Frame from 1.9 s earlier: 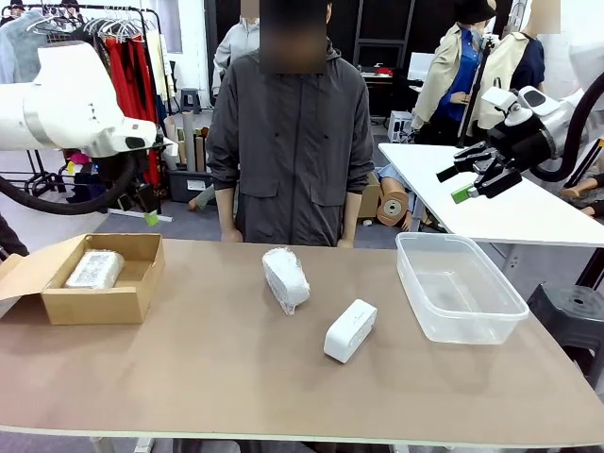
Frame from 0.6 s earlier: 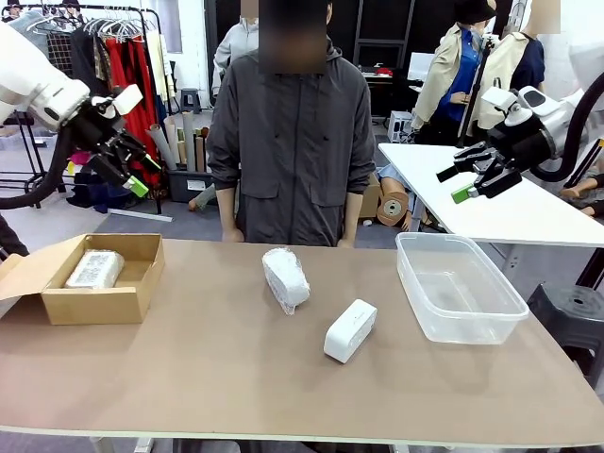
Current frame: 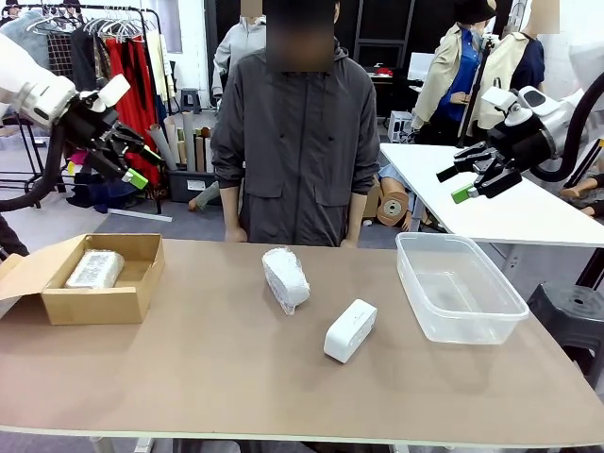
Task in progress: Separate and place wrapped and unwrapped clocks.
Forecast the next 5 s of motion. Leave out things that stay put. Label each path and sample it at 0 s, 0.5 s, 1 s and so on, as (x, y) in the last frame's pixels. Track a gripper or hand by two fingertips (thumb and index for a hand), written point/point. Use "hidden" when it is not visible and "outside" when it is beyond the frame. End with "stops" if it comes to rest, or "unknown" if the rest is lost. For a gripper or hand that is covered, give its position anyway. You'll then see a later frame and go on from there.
hand on the left: (245, 244)/(238, 253) (255, 243)/(247, 250) (261, 237)/(254, 241) (262, 218)/(257, 226) (286, 224)/(280, 237) (287, 225)/(281, 238) (284, 225)/(278, 237) (283, 223)/(276, 234) stops
hand on the right: (341, 256)/(346, 265) (349, 254)/(354, 264) (357, 252)/(362, 262) (364, 249)/(369, 258) stops
robot's left gripper: (145, 185)/(158, 163) (145, 185)/(158, 164) (146, 185)/(158, 163) (146, 185)/(158, 163) (146, 185)/(158, 163) (146, 185)/(158, 163) (146, 185)/(158, 163) (146, 185)/(158, 163) (146, 185)/(158, 163) (166, 182)/(168, 163) (216, 189)/(201, 172)

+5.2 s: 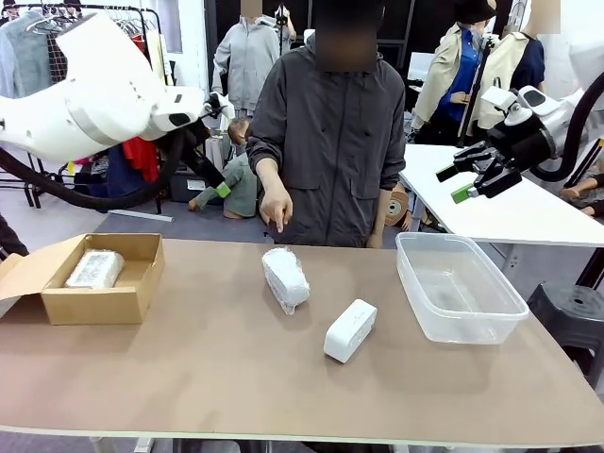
robot's left gripper: (226, 193)/(207, 176) (232, 197)/(213, 179) (231, 197)/(212, 179) (238, 207)/(212, 192) (257, 214)/(220, 210) (279, 222)/(243, 227) (279, 221)/(243, 227) (270, 226)/(234, 236) (281, 227)/(250, 244) (296, 240)/(264, 255) (298, 255)/(266, 270)

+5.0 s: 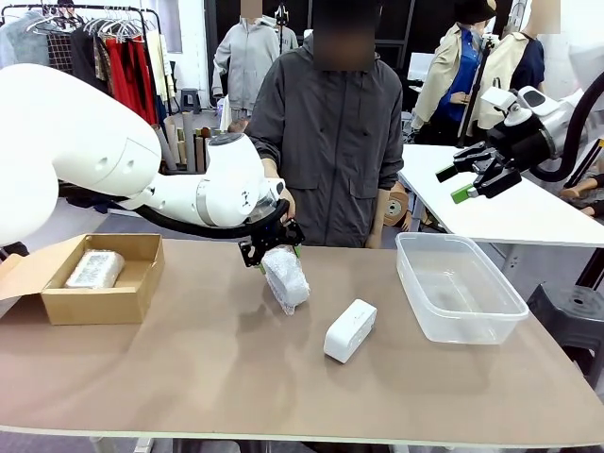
bubble-wrapped white clock: (286, 279) (286, 279) (287, 280) (288, 280) (286, 263) (274, 223) (265, 185) (260, 166) (260, 166) (260, 167) (240, 167)
hand on the left: (292, 221)/(279, 231) (280, 213)/(271, 223) outside outside outside outside outside outside outside outside outside
robot's left gripper: (298, 255)/(266, 270) (300, 262)/(268, 278) (299, 274)/(272, 286) (297, 275)/(280, 283) (298, 262)/(279, 267) (286, 222)/(264, 223) (278, 185)/(255, 185) (274, 164)/(251, 162) (275, 167)/(252, 166) (275, 167)/(252, 166) (264, 173)/(241, 171)

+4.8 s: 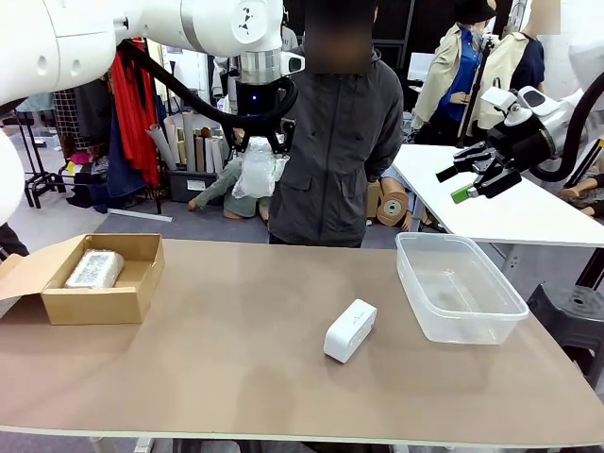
bubble-wrapped white clock: (260, 168) (210, 165) (156, 167) (102, 169) (92, 185) (101, 188) (109, 192) (103, 202) (96, 214) (94, 220) (98, 228)
robot's left gripper: (274, 168)/(251, 167) (232, 171)/(207, 165) (178, 174)/(152, 163) (121, 176)/(94, 161) (114, 185)/(87, 175) (131, 186)/(104, 182) (127, 188)/(100, 183) (121, 202)/(94, 198) (111, 211)/(85, 208) (107, 218)/(81, 216) (111, 221)/(85, 220)

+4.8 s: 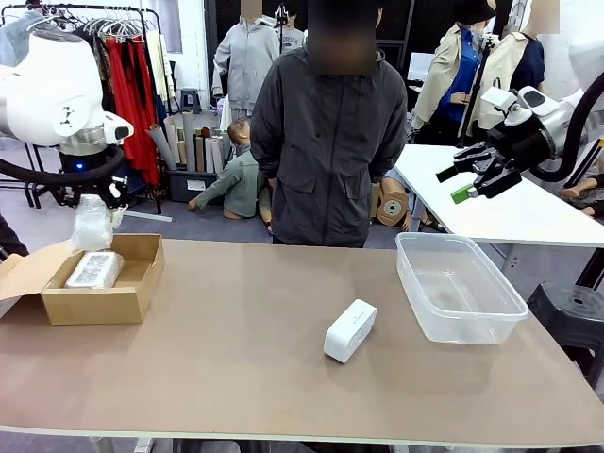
bubble-wrapped white clock: (94, 223) (103, 235) (107, 247) (110, 258) (119, 269) (119, 274) (118, 277) (118, 277) (117, 276) stops
robot's left gripper: (109, 220)/(83, 219) (116, 228)/(91, 228) (121, 243)/(98, 243) (123, 255)/(101, 257) (131, 265)/(110, 267) (134, 275)/(113, 277) (132, 282)/(111, 284) (132, 282)/(111, 284) (134, 282)/(107, 285) (139, 273)/(101, 277) (142, 254)/(103, 259)

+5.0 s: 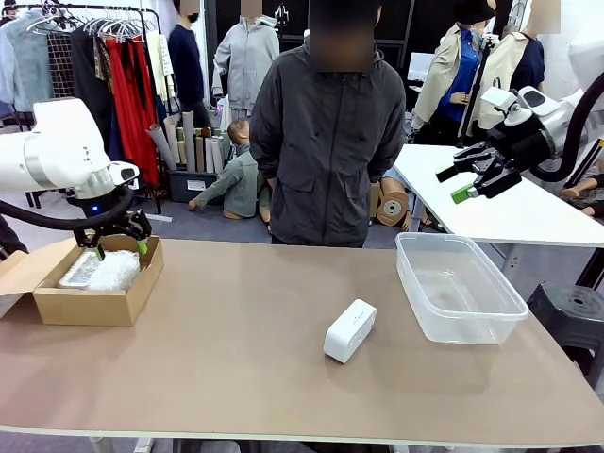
robot's left gripper: (142, 254)/(103, 259) (145, 246)/(105, 253) (145, 247)/(105, 253) (145, 247)/(105, 253) (159, 250)/(122, 258) (171, 231)/(146, 246) (159, 220)/(148, 239) (155, 217)/(147, 236) (153, 223)/(148, 232) (154, 214)/(163, 208) (163, 202)/(180, 189)

